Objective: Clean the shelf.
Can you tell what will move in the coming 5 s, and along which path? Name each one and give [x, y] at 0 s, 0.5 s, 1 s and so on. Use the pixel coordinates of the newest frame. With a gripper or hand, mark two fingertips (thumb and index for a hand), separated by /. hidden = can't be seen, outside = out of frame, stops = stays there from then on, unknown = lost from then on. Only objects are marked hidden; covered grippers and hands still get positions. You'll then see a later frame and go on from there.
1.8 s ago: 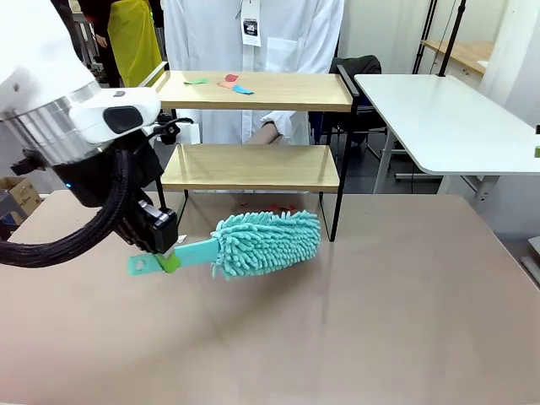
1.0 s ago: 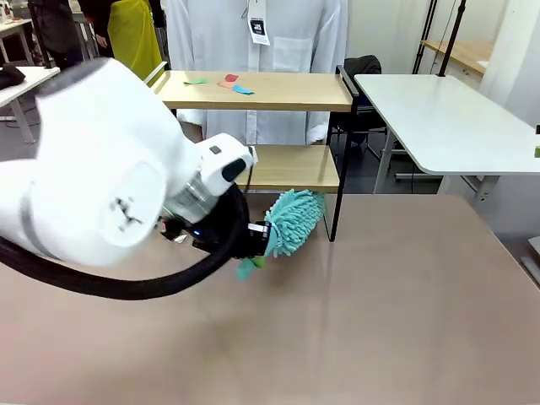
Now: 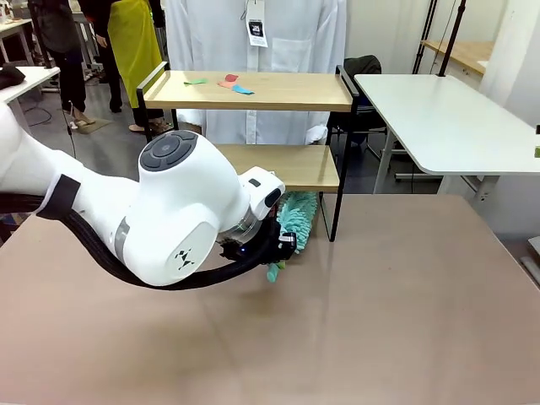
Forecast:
turquoise microfiber duster: [294, 226] [280, 226] [225, 226] [184, 222] [184, 221] [204, 215] [177, 226] [136, 241] [113, 245] [120, 242] [116, 240]
cluster of red paper scraps: [275, 209] hidden hidden hidden hidden hidden hidden hidden [170, 213] stops
robot's left gripper: [281, 264]/[276, 265] [272, 267]/[266, 267] [215, 268]/[209, 268] [161, 254]/[154, 254] [164, 252]/[158, 252] [189, 234]/[183, 233] [187, 235]/[181, 234] [88, 255]/[85, 252] outside [5, 207]/[6, 202] [1, 206]/[2, 201]

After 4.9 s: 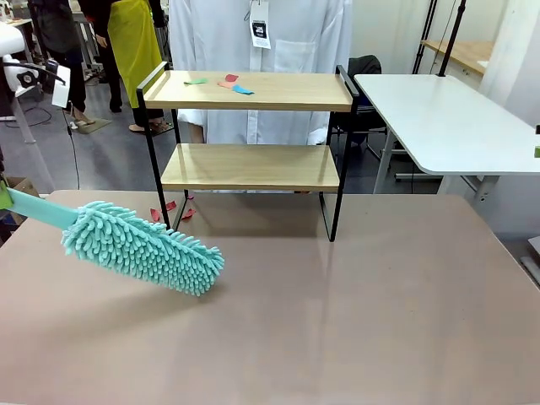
turquoise microfiber duster: [116, 240] [116, 240] [116, 240] [116, 240] [116, 240] [116, 240] [116, 240] [194, 189] [250, 127] [272, 49] [298, 43]
person's hand: outside [237, 67]/[224, 66] [229, 60]/[218, 62] [223, 59]/[213, 66] [221, 64]/[213, 73] [221, 63]/[213, 74] [221, 62]/[213, 74] [224, 41]/[215, 43] [226, 28]/[216, 24] outside outside
robot's left gripper: [1, 206]/[3, 201] [1, 206]/[2, 201] [1, 206]/[2, 201] [1, 206]/[2, 201] [1, 206]/[2, 201] [1, 206]/[2, 201] [1, 206]/[2, 201] [47, 197]/[49, 194] [164, 124]/[162, 125] [213, 56]/[206, 57] [255, 37]/[247, 37]

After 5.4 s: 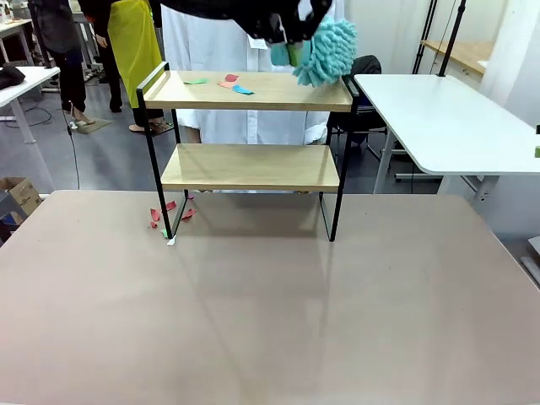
turquoise microfiber duster: [319, 52] [320, 68] [322, 74] [280, 74] [226, 74] [137, 64] [141, 48] [145, 32] [156, 23] [190, 103] [171, 190]
green paper scrap: [197, 81] [197, 81] [197, 81] hidden hidden [121, 127] [128, 165] [135, 203] [140, 234] [140, 234] hidden
blue paper scrap: [242, 89] [242, 89] [242, 89] hidden hidden hidden hidden hidden [152, 228] [152, 228] hidden
orange paper scrap: [226, 84] [226, 84] [226, 84] hidden hidden [108, 149] [112, 181] [116, 214] [120, 240] [120, 240] hidden
red paper scrap: [231, 78] [231, 78] [231, 78] hidden hidden [116, 117] [102, 145] [88, 173] [77, 195] stops
robot's left gripper: [295, 61]/[287, 61] [306, 86]/[298, 85] [313, 96]/[305, 95] [282, 100]/[274, 99] [211, 110]/[203, 108] [108, 91]/[99, 89] [91, 50]/[80, 47] [102, 46]/[92, 44] [94, 49]/[86, 48] [91, 111]/[88, 108] [65, 174]/[66, 169]

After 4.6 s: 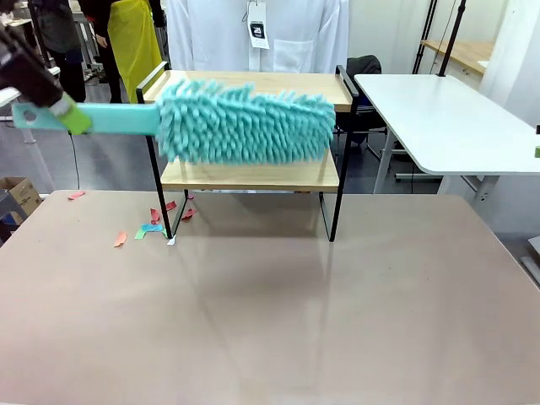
turquoise microfiber duster: [196, 122] [165, 207] [144, 257] [142, 258] [142, 258] [148, 255] [181, 239] [213, 223] [237, 206] [233, 212] [233, 213]
robot's left gripper: [85, 126]/[83, 122] [58, 188]/[60, 183] [36, 221]/[38, 216] [37, 223]/[40, 218] [37, 223]/[40, 218] [36, 222]/[39, 217] [57, 220]/[59, 215] [99, 237]/[100, 233] [125, 226]/[126, 222] [122, 230]/[123, 226] [122, 230]/[123, 226]
robot's right gripper: [538, 131]/[538, 150] [538, 131]/[538, 150] [538, 131]/[538, 150] [538, 131]/[538, 150] [538, 131]/[538, 150] [538, 130]/[538, 150] [519, 80]/[538, 99] [454, 112]/[484, 123] [418, 139]/[435, 151] [415, 142]/[432, 154] [371, 173]/[382, 189]

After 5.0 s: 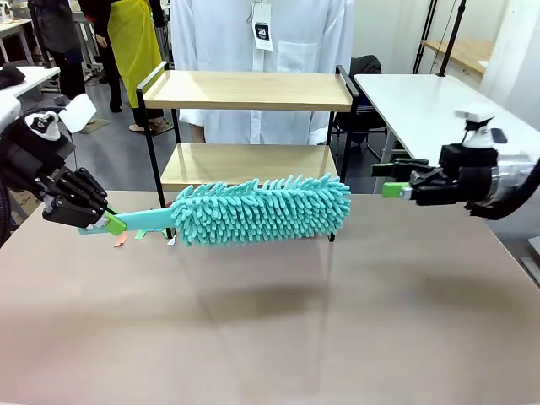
turquoise microfiber duster: [233, 213] [233, 213] [232, 212] [231, 212] [230, 213] [230, 213] [230, 215] [230, 216] [229, 217] [239, 171] [285, 69]
robot's left gripper: [122, 230]/[123, 226] [121, 230]/[123, 226] [121, 230]/[123, 226] [121, 230]/[122, 226] [119, 230]/[120, 226] [119, 230]/[121, 226] [113, 235]/[119, 219] [85, 202]/[96, 187] [3, 167]/[25, 152] [1, 170]/[22, 155] outside/[21, 155]
robot's right gripper: [371, 173]/[382, 189] [343, 192]/[352, 211] [322, 196]/[331, 214] [295, 193]/[304, 212] [289, 203]/[291, 207] [289, 204]/[291, 209] [290, 204]/[291, 208] [290, 206]/[291, 209] [290, 206]/[291, 209] [297, 179]/[298, 183] [349, 63]/[348, 66]

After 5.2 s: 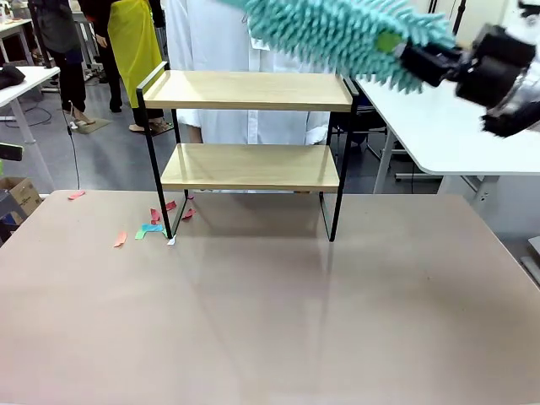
turquoise microfiber duster: [312, 21] [431, 26] [480, 62] [472, 121] [461, 138] [462, 139] [462, 139] [462, 139] [463, 138] [465, 136] [464, 133]
person's hand: outside outside outside outside outside outside outside [431, 107]/[406, 139] [431, 106]/[408, 129] stops
robot's right gripper: [386, 34]/[383, 36] [490, 34]/[484, 35] [538, 71]/[531, 71] [502, 124]/[496, 124] [486, 144]/[480, 144] [490, 143]/[484, 143] [490, 143]/[484, 143] [490, 143]/[484, 143] [490, 142]/[484, 142] [504, 143]/[478, 142] [524, 120]/[496, 116]

